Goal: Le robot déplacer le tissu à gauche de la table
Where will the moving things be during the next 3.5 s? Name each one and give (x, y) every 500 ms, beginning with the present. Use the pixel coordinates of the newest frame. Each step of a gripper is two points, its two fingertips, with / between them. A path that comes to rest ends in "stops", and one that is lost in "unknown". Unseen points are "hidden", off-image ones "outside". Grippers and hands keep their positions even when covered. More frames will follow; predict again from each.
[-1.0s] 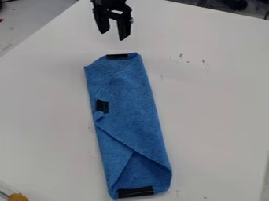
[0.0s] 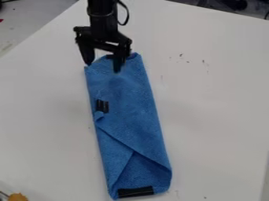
blue cloth: (127, 125) (127, 125) (127, 125) (127, 125) (124, 125) (130, 122) (144, 118) (169, 101)
black robot gripper: (89, 65)/(117, 73) (90, 101)/(121, 106) (90, 105)/(121, 110) (90, 111)/(115, 113) (95, 111)/(105, 112) (116, 100)/(123, 102) (151, 84)/(159, 86) (189, 91)/(196, 92)

